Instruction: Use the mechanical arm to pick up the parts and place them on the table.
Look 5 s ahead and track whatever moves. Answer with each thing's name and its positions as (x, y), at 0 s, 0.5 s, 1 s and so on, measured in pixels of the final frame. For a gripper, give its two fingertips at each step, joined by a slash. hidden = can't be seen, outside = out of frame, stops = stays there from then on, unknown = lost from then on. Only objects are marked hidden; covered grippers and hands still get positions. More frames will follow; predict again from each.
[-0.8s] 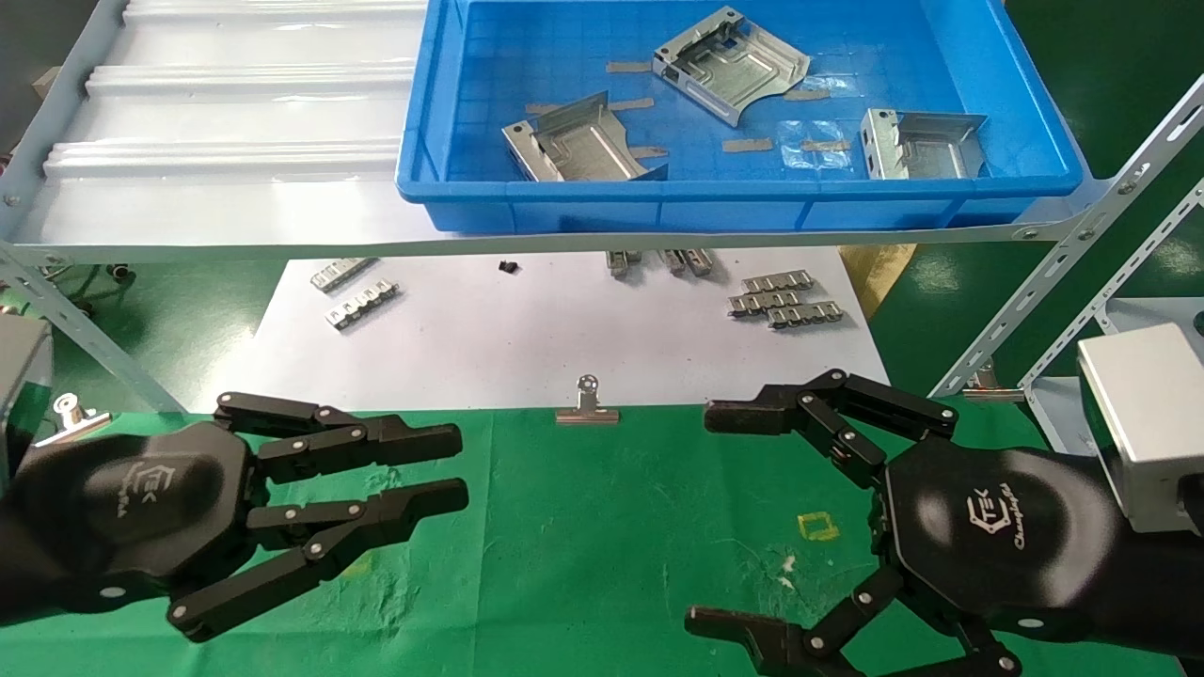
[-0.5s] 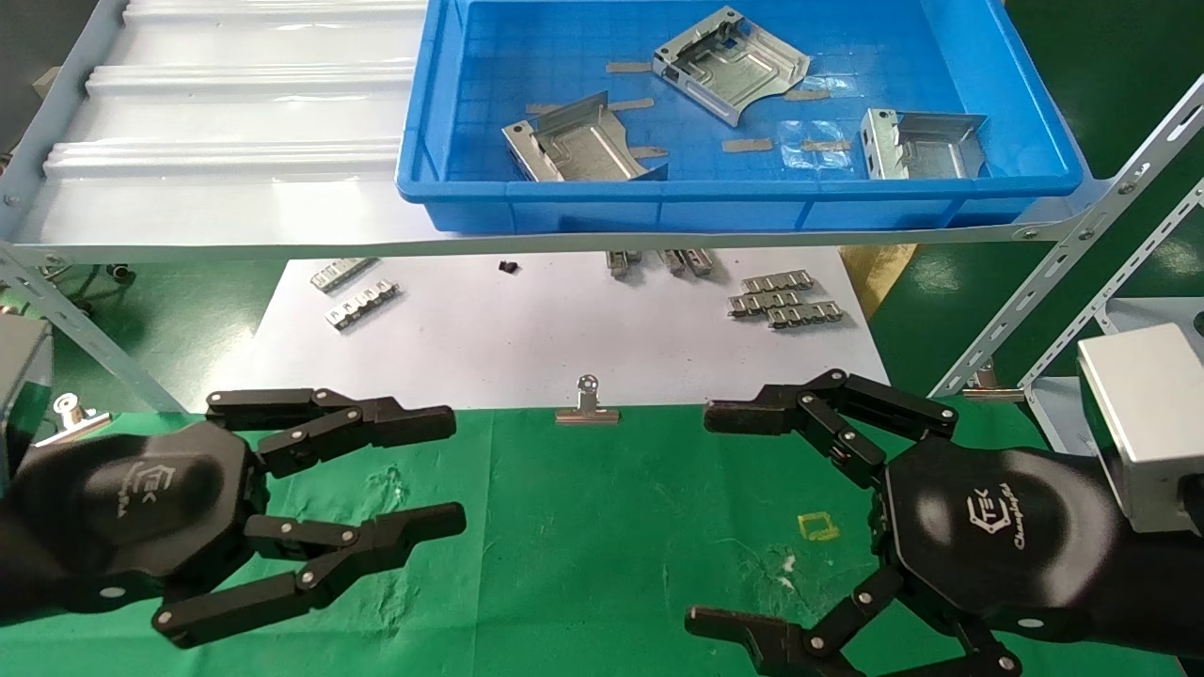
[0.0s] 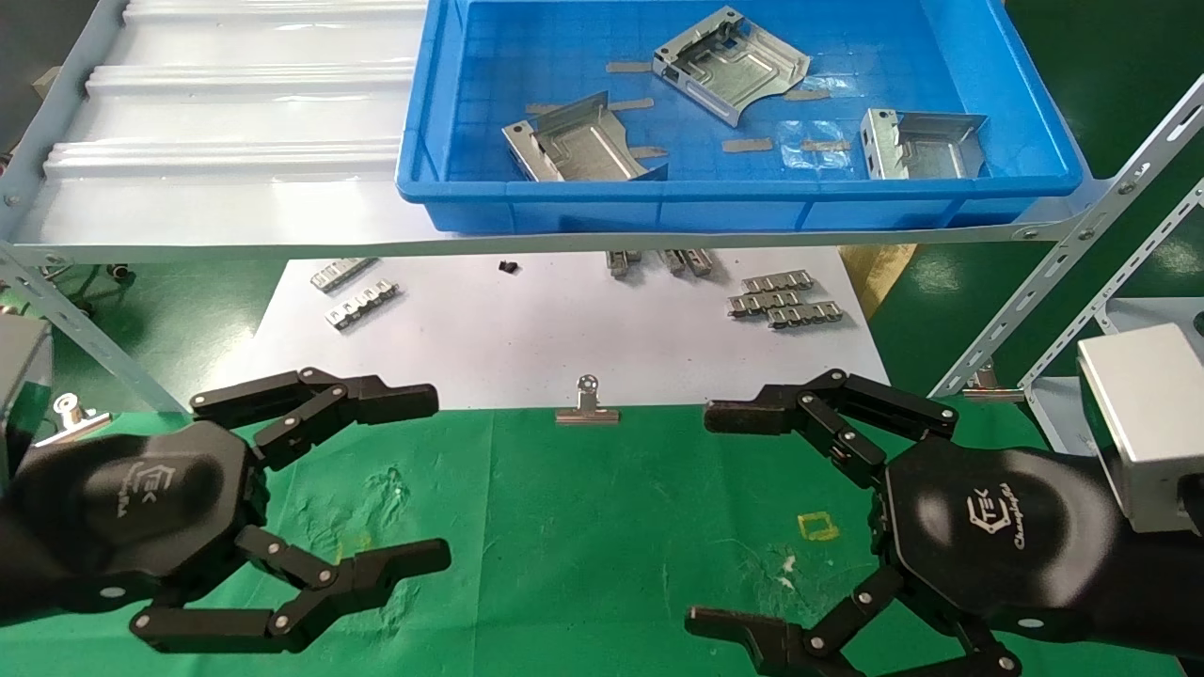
silver sheet-metal bracket: (732, 66) (732, 66) (732, 66) (732, 66) (732, 66) (732, 66) (732, 66) (732, 66) (723, 51) (712, 32) (678, 23)
robot's left gripper: (439, 502)/(434, 394) (436, 507)/(432, 391) (448, 479)/(444, 411) (452, 453)/(451, 433) (452, 446)/(451, 439) (452, 446)/(451, 439) (452, 454)/(451, 432) (447, 483)/(443, 408) (430, 518)/(425, 384) (421, 531)/(417, 377) (421, 532)/(417, 376)
robot's right gripper: (710, 644)/(713, 471) (710, 644)/(713, 471) (710, 644)/(713, 471) (714, 578)/(724, 420) (679, 202)/(728, 119) (619, 117)/(675, 65) (653, 116)/(712, 73) (668, 116)/(716, 85) (670, 117)/(693, 101) (665, 101)/(671, 96) (633, 47)/(636, 43)

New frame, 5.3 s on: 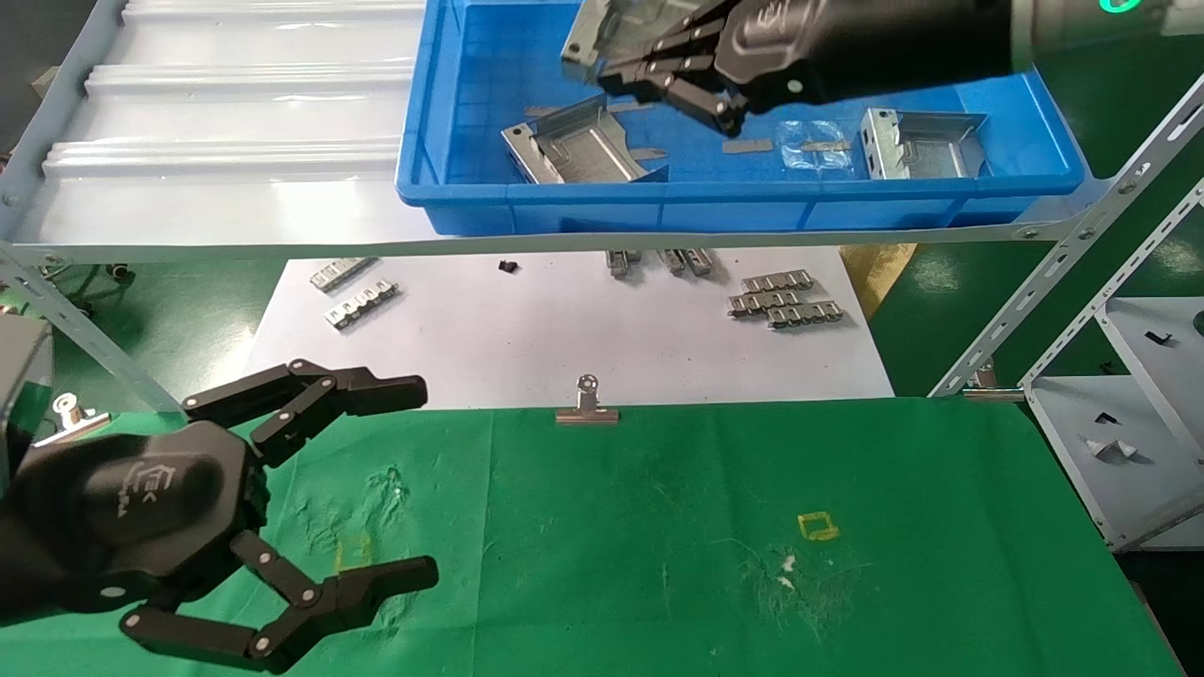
silver sheet-metal bracket: (649, 21) (687, 162) (739, 269) (791, 377) (833, 466) (830, 484) (828, 502) stops
robot's right gripper: (625, 99)/(626, 95) (673, 245)/(674, 240) (765, 412)/(765, 406) (831, 534)/(830, 529) (831, 538)/(830, 534) (831, 564)/(830, 559) (836, 578)/(835, 574) (831, 565)/(827, 552) (784, 509)/(779, 465) (771, 529)/(765, 452) (715, 540)/(717, 447)

